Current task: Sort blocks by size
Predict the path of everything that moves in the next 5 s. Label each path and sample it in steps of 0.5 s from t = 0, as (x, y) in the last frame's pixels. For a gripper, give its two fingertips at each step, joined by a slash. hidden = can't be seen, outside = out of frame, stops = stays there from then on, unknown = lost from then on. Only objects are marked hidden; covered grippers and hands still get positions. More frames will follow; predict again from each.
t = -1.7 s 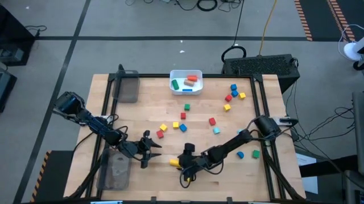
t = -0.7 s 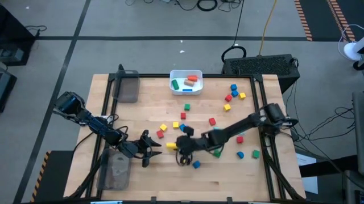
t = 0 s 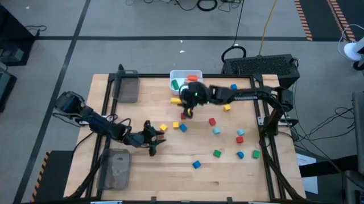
yellow cylinder block: (176, 101) (179, 96) (182, 91) (185, 87) stops
robot's left gripper: (165, 133)/(166, 139) (167, 123)/(169, 128) (167, 123)/(168, 128) (166, 120)/(168, 126) (166, 117)/(168, 123) (167, 119)/(168, 125) (167, 122)/(168, 128) (166, 125)/(167, 131) (165, 121)/(167, 127) stops
robot's right gripper: (178, 103)/(179, 100) (184, 81)/(186, 78) (187, 85)/(189, 82) (187, 86)/(189, 82) (186, 82)/(188, 78) (204, 84)/(208, 79) (218, 86)/(223, 83) (230, 86)/(237, 81) (228, 90)/(235, 87) (229, 88)/(236, 85) (230, 87)/(237, 85)

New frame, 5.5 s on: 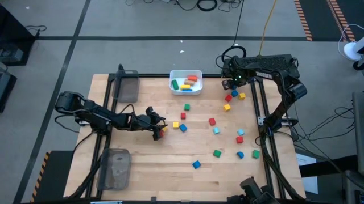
blue cube: (234, 87) hidden hidden (191, 97) (185, 102) (178, 108) (171, 114) (170, 114) (167, 117) (162, 122) (157, 126)
robot's left gripper: (166, 119)/(168, 125) (166, 119)/(168, 125) (168, 116)/(170, 122) (170, 109)/(172, 116) (170, 106)/(173, 115) (172, 107)/(174, 117) (172, 109)/(174, 118) (172, 111)/(174, 118) (172, 112)/(174, 118) (170, 111)/(172, 117) (161, 118)/(163, 125)
robot's right gripper: (230, 87)/(235, 86) (230, 87)/(233, 86) (219, 90)/(222, 88) (195, 95)/(197, 93) (180, 107)/(181, 104) (174, 113)/(174, 110) (171, 115)/(171, 112) (171, 115)/(171, 112) (171, 115)/(171, 111) (173, 111)/(174, 107) (186, 110)/(188, 105)

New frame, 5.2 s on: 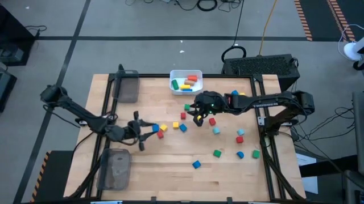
blue cube: (155, 128) (137, 144) (123, 158) (119, 160) (118, 162) hidden hidden hidden hidden (117, 167) (117, 167)
robot's left gripper: (157, 126)/(158, 132) (136, 144)/(135, 149) (121, 158)/(121, 163) (114, 161)/(115, 167) (113, 161)/(115, 168) (114, 162)/(115, 170) (117, 160)/(119, 168) (122, 157)/(124, 164) (124, 158)/(125, 166) (130, 155)/(131, 163) (136, 147)/(137, 155)
robot's right gripper: (187, 112)/(190, 107) (187, 113)/(190, 108) (183, 121)/(185, 115) (188, 120)/(190, 114) (203, 119)/(205, 113) (219, 106)/(222, 101) (227, 97)/(232, 92) (240, 93)/(245, 90) (240, 97)/(245, 94) (240, 97)/(244, 95) (235, 100)/(238, 98)

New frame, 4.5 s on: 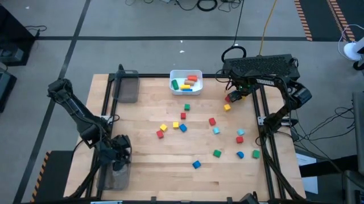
yellow cube: (242, 96) hidden hidden hidden (176, 124) (175, 125) (173, 126) (173, 126) (172, 126) (167, 129) (159, 133)
robot's left gripper: (130, 155)/(131, 163) (136, 147)/(137, 155) (144, 132)/(146, 141) (150, 127)/(153, 136) (162, 122)/(165, 131) (170, 124)/(171, 133) (173, 124)/(174, 133) (174, 124)/(175, 133) (174, 124)/(175, 130) (169, 124)/(170, 130) (160, 131)/(162, 136)
robot's right gripper: (240, 97)/(244, 95) (235, 100)/(238, 98) (217, 102)/(220, 100) (193, 113)/(195, 110) (179, 123)/(180, 120) (174, 129)/(174, 126) (173, 127)/(173, 125) (173, 127)/(173, 124) (173, 127)/(173, 125) (174, 130)/(173, 125) (181, 128)/(180, 122)

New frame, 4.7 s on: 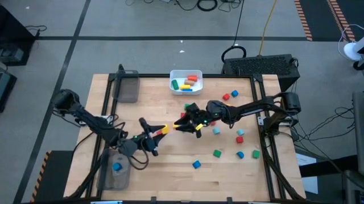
yellow cube: (165, 130) (155, 135) (146, 141) (131, 154) (123, 163) (119, 162) (118, 159) (121, 158) (126, 158) stops
robot's left gripper: (165, 126)/(167, 132) (155, 132)/(157, 139) (146, 139)/(147, 146) (130, 156)/(130, 161) (123, 162)/(123, 167) (114, 161)/(115, 166) (117, 159)/(117, 164) (118, 155)/(119, 162) (118, 152)/(120, 160) (118, 158)/(119, 166) (125, 154)/(126, 163)
robot's right gripper: (176, 128)/(174, 123) (186, 125)/(186, 120) (194, 124)/(196, 118) (201, 125)/(203, 120) (206, 126)/(208, 121) (210, 125)/(213, 119) (211, 121)/(214, 116) (213, 121)/(216, 115) (221, 109)/(224, 105) (234, 95)/(238, 91) (231, 94)/(237, 88)

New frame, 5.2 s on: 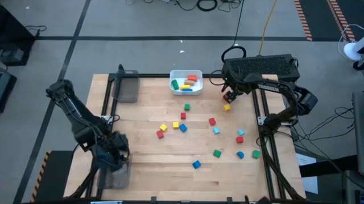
blue cube: hidden hidden hidden hidden hidden (191, 111) (184, 120) (182, 127) (180, 129) (177, 129) (177, 127)
red cube: (226, 97) (226, 97) (226, 97) (218, 99) hidden hidden hidden (208, 104) stops
robot's left gripper: (129, 151)/(130, 159) (137, 140)/(138, 149) (144, 136)/(145, 145) (145, 129)/(147, 139) (145, 125)/(148, 135) (148, 123)/(151, 132) (157, 121)/(160, 131) (169, 126)/(171, 134) (176, 129)/(175, 138) (178, 127)/(178, 135) (178, 125)/(179, 133)
robot's right gripper: (232, 95)/(239, 89) (233, 95)/(239, 90) (233, 97)/(236, 94) (223, 98)/(225, 95) (204, 105)/(205, 102) (189, 114)/(190, 111) (182, 124)/(182, 120) (180, 130)/(180, 126) (177, 133)/(177, 129) stops

